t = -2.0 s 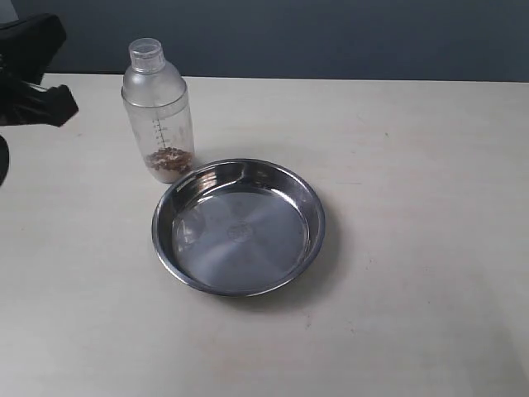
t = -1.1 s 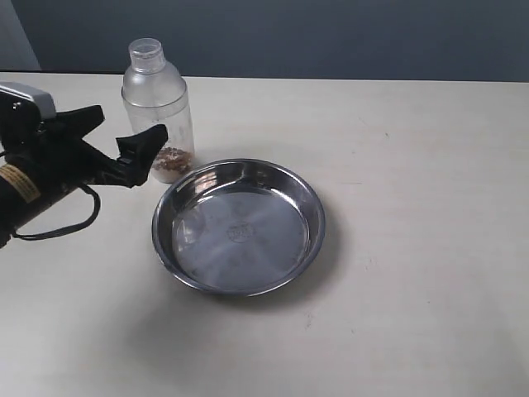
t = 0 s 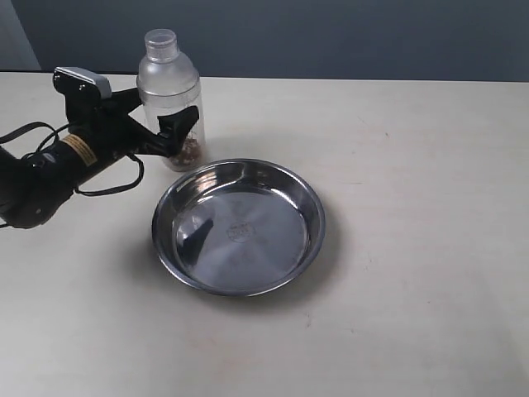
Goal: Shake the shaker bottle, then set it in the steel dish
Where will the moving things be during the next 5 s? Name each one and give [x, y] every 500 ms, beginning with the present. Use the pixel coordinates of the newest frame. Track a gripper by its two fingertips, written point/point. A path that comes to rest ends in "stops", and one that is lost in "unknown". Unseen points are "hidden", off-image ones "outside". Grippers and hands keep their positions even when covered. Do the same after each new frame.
clear plastic shaker bottle: [172, 103] [167, 98] [172, 100] [171, 99] [158, 35] [172, 57] [192, 111] [198, 131] [199, 117] [158, 151] [266, 136]
robot's left gripper: [148, 91]/[199, 109] [157, 92]/[199, 105] [165, 95]/[205, 108] [166, 97]/[204, 103] [149, 48]/[196, 59] [172, 68]/[226, 95] [197, 117]/[247, 154] [196, 133]/[248, 164] [195, 108]/[248, 141] [150, 148]/[208, 175] [251, 130]/[304, 171]

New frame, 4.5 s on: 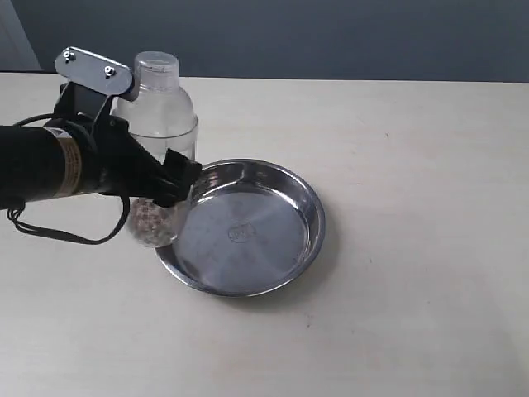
clear plastic shaker bottle: [158, 151] [266, 136] [233, 132] [266, 164] [267, 161] [269, 158] [266, 98] [267, 88] [261, 149] [267, 103] [255, 140]
robot's left gripper: [150, 148]/[208, 175] [251, 130]/[304, 171] [229, 135]/[289, 157] [265, 162]/[320, 207] [293, 93]/[357, 137] [257, 127]/[314, 171] [248, 115]/[306, 157] [270, 84]/[334, 126] [247, 134]/[304, 176] [249, 84]/[312, 124] [257, 110]/[316, 150]

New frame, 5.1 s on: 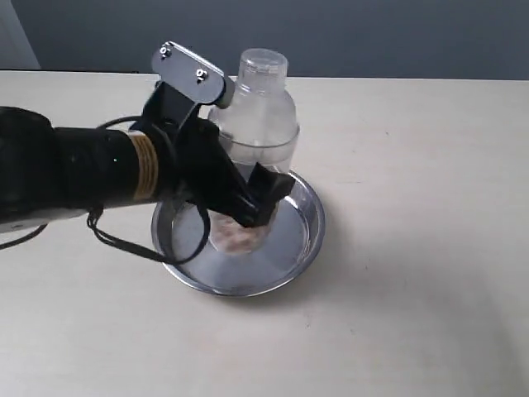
clear plastic shaker bottle: [252, 151] [224, 99] [242, 127] [246, 133] [250, 140] [254, 146] [251, 70] [248, 81] [250, 100] [241, 146] [254, 91]
robot's left gripper: [240, 138]/[296, 177] [221, 98]/[282, 127] [238, 122]/[295, 155] [200, 122]/[257, 144] [218, 127]/[272, 160] [239, 138]/[291, 181] [246, 51]/[309, 84] [245, 79]/[304, 116] [245, 94]/[301, 136] [245, 94]/[302, 137] [249, 110]/[302, 152]

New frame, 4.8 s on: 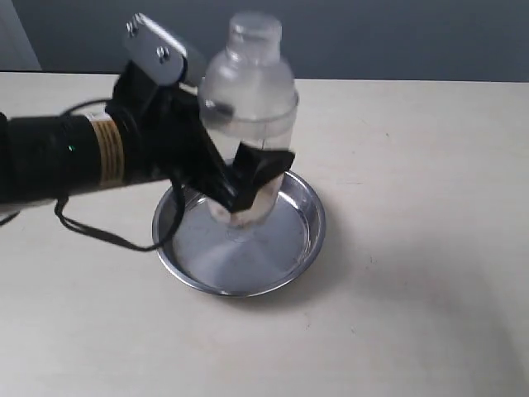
clear plastic shaker bottle: [247, 118] [264, 51] [243, 136] [236, 139] [232, 133] [241, 97] [239, 105] [251, 163] [258, 180] [250, 180] [247, 181]
robot's left gripper: [244, 114]/[296, 161] [255, 41]/[319, 80] [232, 123]/[286, 160] [240, 49]/[304, 86] [224, 73]/[286, 110] [236, 106]/[294, 141] [234, 114]/[291, 149] [243, 156]/[291, 190] [251, 166]/[297, 199] [246, 161]/[289, 193] [247, 147]/[295, 187]

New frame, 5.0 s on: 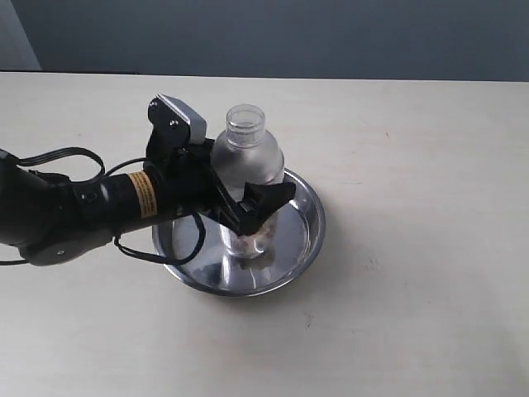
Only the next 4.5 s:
robot's left gripper: [247, 147]/[295, 187] [202, 60]/[261, 99] [47, 37]/[47, 38] outside outside outside outside outside outside outside

